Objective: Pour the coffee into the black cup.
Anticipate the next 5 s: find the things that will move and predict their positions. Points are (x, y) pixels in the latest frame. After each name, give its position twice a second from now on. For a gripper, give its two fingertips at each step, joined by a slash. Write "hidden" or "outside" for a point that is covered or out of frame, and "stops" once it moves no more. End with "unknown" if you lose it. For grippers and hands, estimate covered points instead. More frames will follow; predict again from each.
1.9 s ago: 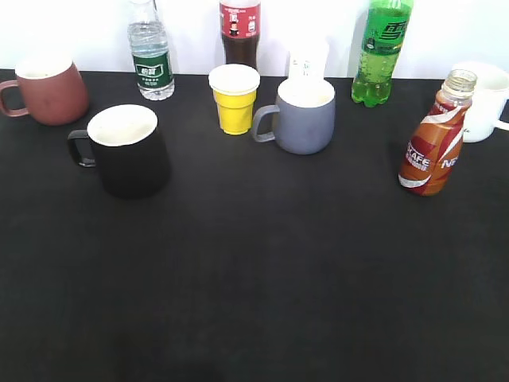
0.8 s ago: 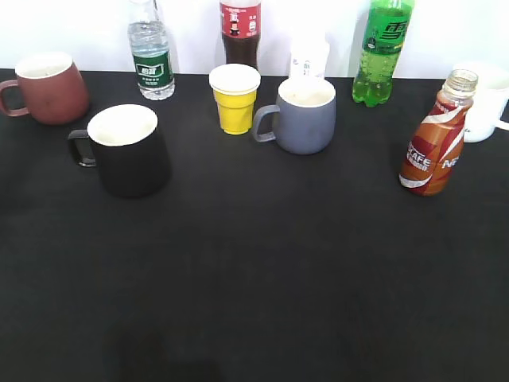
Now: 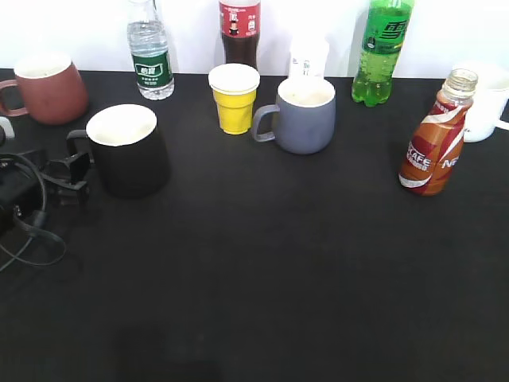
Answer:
black mug: (126, 150) (126, 150) (121, 142) (155, 141) (189, 139) (203, 141) (203, 144) (204, 147) (278, 156) (375, 147) (378, 145)
Nescafe coffee bottle: (436, 136) (436, 136) (436, 136) (436, 136) (436, 136) (436, 136) (436, 136) (437, 134) (454, 91) (476, 44) (481, 42)
robot's left gripper: (45, 156)/(82, 159) (55, 142)/(87, 144) (84, 122)/(89, 123) (161, 90)/(165, 92) (179, 101)/(182, 103) (179, 103)/(182, 105) (179, 106)/(182, 108) (179, 108)/(182, 111) (199, 118)/(202, 121) (344, 93)/(348, 96) (346, 92)/(350, 95)
robot's right gripper: outside outside outside outside outside (482, 180)/outside (421, 182)/(468, 177) (396, 159)/(432, 152) (386, 141)/(417, 127) (428, 73)/(466, 28) (454, 54)/(487, 1)

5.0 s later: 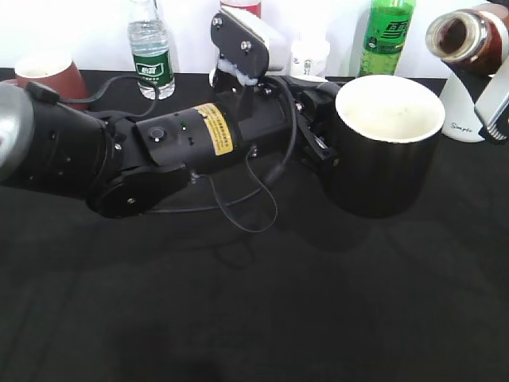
black mug: (379, 146) (394, 158) (391, 161) (388, 163) (387, 163) (387, 164) (385, 162) (385, 162) (386, 162) (386, 158) (287, 107)
Nescafe coffee bottle: (482, 42) (479, 45) (477, 46) (475, 46) (474, 48) (474, 48) (473, 47) (473, 47) (473, 48) (479, 43) (486, 32)
robot's left gripper: (346, 92)/(350, 95) (361, 101)/(365, 104) (358, 103)/(362, 106) (354, 109)/(358, 112) (352, 109)/(357, 112) (352, 109)/(356, 112) (350, 108)/(354, 111) (350, 108)/(354, 111) (350, 108)/(354, 111) (350, 108)/(354, 111) (267, 34)/(271, 36)
robot's right gripper: (454, 54)/(487, 1) (457, 53)/outside (461, 51)/outside (465, 49)/outside (469, 46)/outside (470, 44)/outside (471, 43)/outside (471, 42)/outside (471, 42)/outside (469, 43)/outside (447, 36)/(492, 11)

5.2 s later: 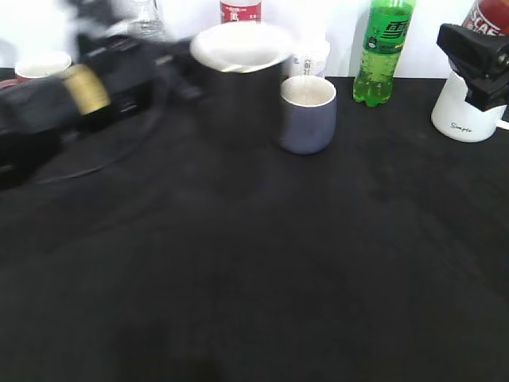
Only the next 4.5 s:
black mug: (237, 84) (201, 102) (166, 121) (157, 126) stops
Nescafe coffee bottle: (488, 28) (489, 28) (490, 28) (489, 53) (467, 84) (419, 105) (414, 107) stops
robot's left gripper: (204, 49)/(208, 51) (110, 101)/(113, 101) (120, 107)/(133, 108) (71, 92)/(88, 95) (68, 65)/(86, 71) (73, 68)/(91, 74) (73, 98)/(91, 105) outside/(7, 141) outside outside
robot's right gripper: (448, 34)/(491, 15) (451, 31)/(495, 14) (451, 31)/(495, 14) (485, 35)/outside (406, 112)/(440, 105) (379, 136)/(408, 126) (407, 161)/(448, 149) (490, 107)/outside outside outside

